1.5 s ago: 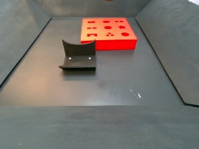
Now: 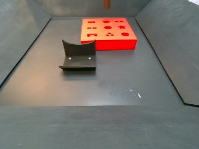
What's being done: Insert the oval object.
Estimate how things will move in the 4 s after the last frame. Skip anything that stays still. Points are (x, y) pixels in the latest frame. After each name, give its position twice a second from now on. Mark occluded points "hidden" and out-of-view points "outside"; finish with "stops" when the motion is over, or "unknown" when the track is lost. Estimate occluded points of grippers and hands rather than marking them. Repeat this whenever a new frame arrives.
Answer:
brown oval peg: (107, 4) (104, 7) (104, 8) (104, 7) (105, 8) (105, 9) (106, 11) stops

